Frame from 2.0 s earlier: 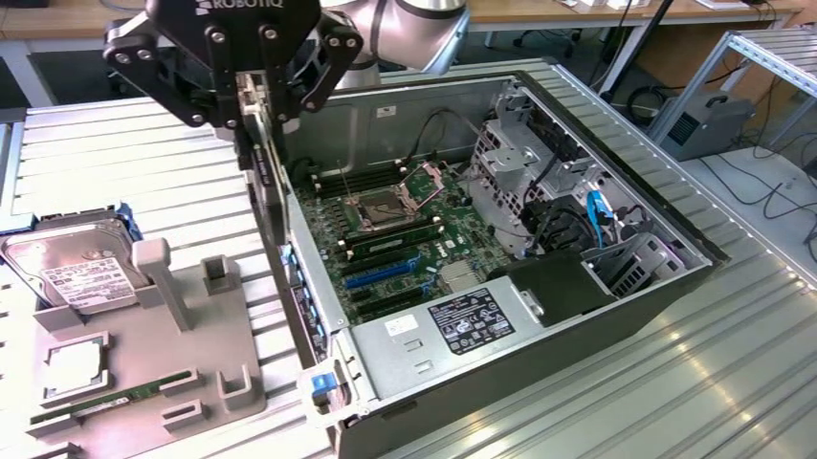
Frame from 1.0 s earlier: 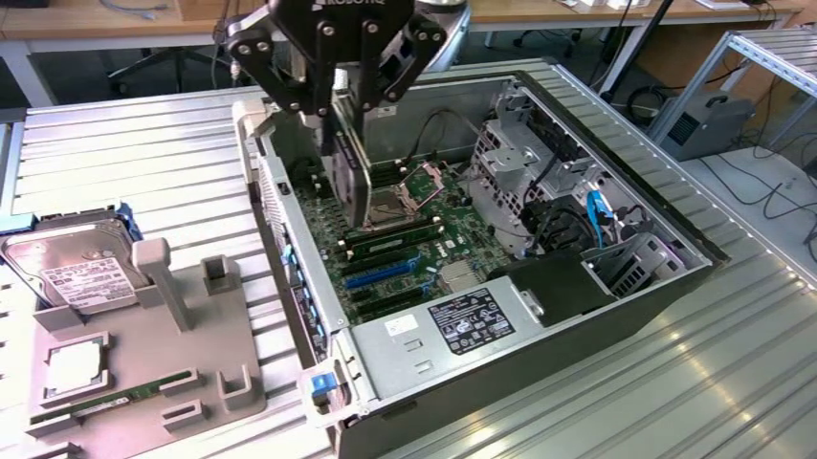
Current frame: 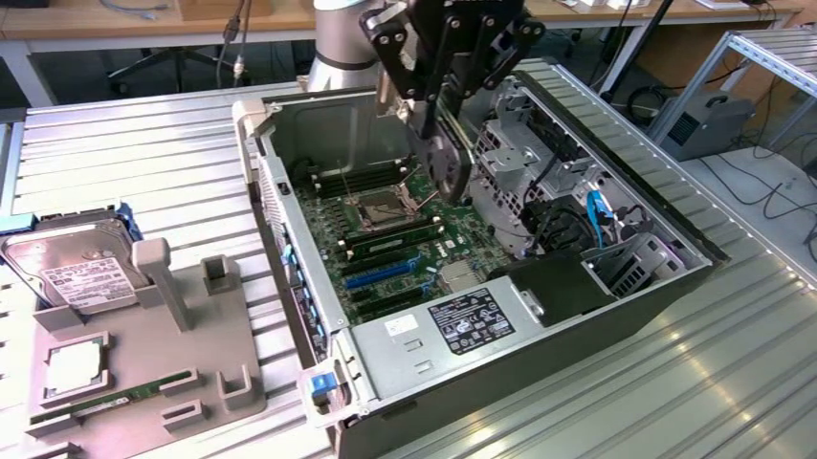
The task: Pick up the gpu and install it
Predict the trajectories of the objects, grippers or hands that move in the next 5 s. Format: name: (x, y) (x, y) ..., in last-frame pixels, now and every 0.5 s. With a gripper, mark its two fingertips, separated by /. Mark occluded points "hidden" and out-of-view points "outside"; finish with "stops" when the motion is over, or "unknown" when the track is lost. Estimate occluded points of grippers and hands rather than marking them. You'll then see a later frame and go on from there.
graphics card: (439, 138) (486, 125) (520, 118) (548, 112) (557, 109) (561, 108) (562, 108) (559, 114) stops
black two-finger gripper: (424, 136)/(451, 130) (474, 128)/(499, 121) (511, 122)/(533, 114) (541, 117)/(562, 110) (553, 115)/(573, 107) (558, 113)/(577, 106) (560, 113)/(579, 106) (556, 120)/(575, 113) stops

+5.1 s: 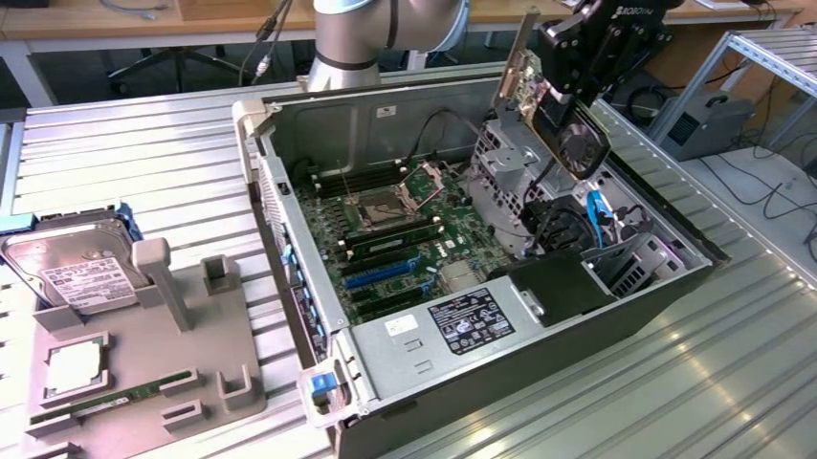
graphics card: (558, 116) (556, 117) (553, 117) (550, 117) (545, 119) (541, 120) (539, 122) (536, 124) (533, 126) (529, 129) (525, 132)
black two-finger gripper: (554, 122)/(573, 115) (555, 123)/(573, 114) (555, 125)/(572, 113) (555, 126)/(571, 113) (558, 128)/(568, 113) (561, 128)/(566, 113) (564, 129)/(565, 114) (567, 130)/(563, 115) (569, 131)/(561, 117) stops

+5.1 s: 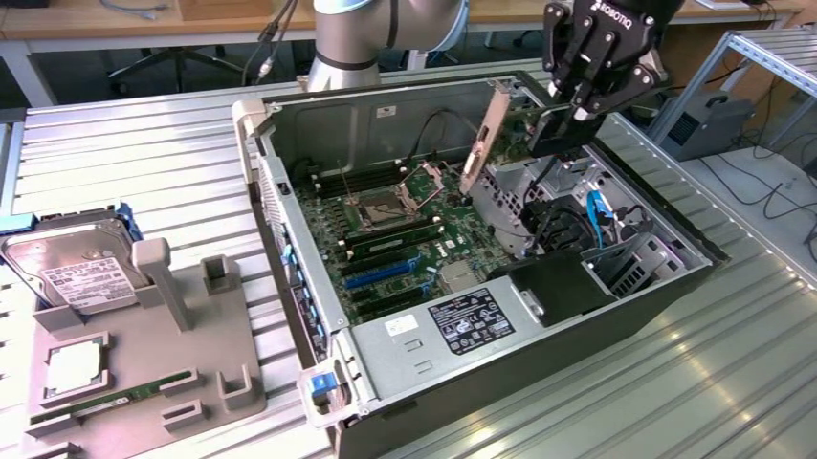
graphics card: (525, 133) (525, 133) (518, 135) (508, 139) (497, 145) (486, 151) (475, 156) (464, 162) (451, 172) (436, 185) (423, 202)
black two-finger gripper: (573, 134)/(557, 121) (572, 134)/(556, 121) (565, 136)/(550, 123) (554, 140)/(540, 126) (542, 145)/(529, 131) (531, 149)/(518, 135) (519, 153)/(508, 139) (508, 158)/(497, 144) (493, 167)/(483, 153) (476, 179)/(468, 165) (461, 196)/(454, 181)

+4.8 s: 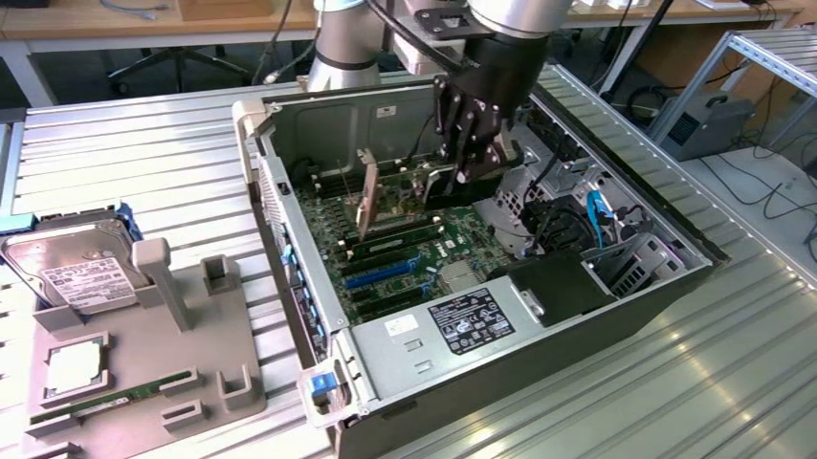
graphics card: (428, 193) (419, 209) (415, 214) (410, 222) (403, 231) (398, 238) (394, 243) (393, 244) stops
black two-finger gripper: (466, 186)/(458, 172) (456, 203)/(450, 189) (451, 209)/(444, 195) (443, 215)/(436, 201) (433, 226)/(427, 212) (427, 233)/(422, 219) (424, 238)/(418, 224) (422, 240)/(417, 226) (420, 242)/(415, 228) stops

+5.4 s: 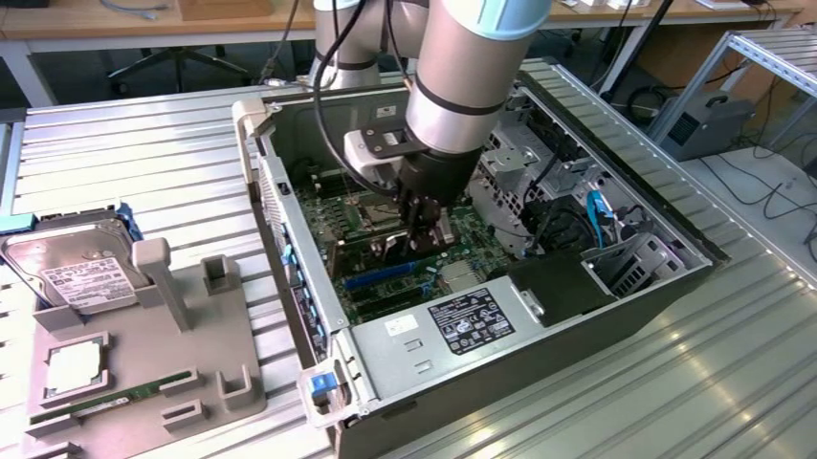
black two-finger gripper: (415, 249)/(410, 235) (412, 250)/(407, 236) (408, 251)/(403, 237) (403, 252)/(398, 238) stops

